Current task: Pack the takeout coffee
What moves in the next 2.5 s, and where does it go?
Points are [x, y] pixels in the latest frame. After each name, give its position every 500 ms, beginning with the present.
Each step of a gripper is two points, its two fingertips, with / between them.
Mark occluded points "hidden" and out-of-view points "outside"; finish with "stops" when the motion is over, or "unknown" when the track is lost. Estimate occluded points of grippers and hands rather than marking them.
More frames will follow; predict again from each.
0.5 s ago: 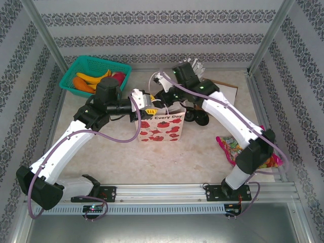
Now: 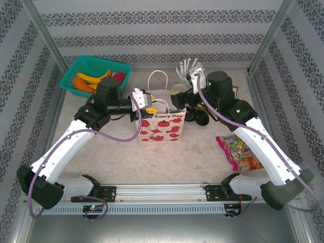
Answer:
robot's left gripper: [156, 102]/[157, 110] [133, 78]/[148, 95] [74, 101]/[95, 95] [74, 122]/[91, 116] [88, 117]/[105, 113] [94, 115]/[111, 114]
robot's right gripper: [173, 94]/[190, 84] [207, 93]/[228, 95] [225, 116]/[243, 123] [213, 118]/[231, 121] [213, 108]/[230, 110] [213, 113]/[231, 115]

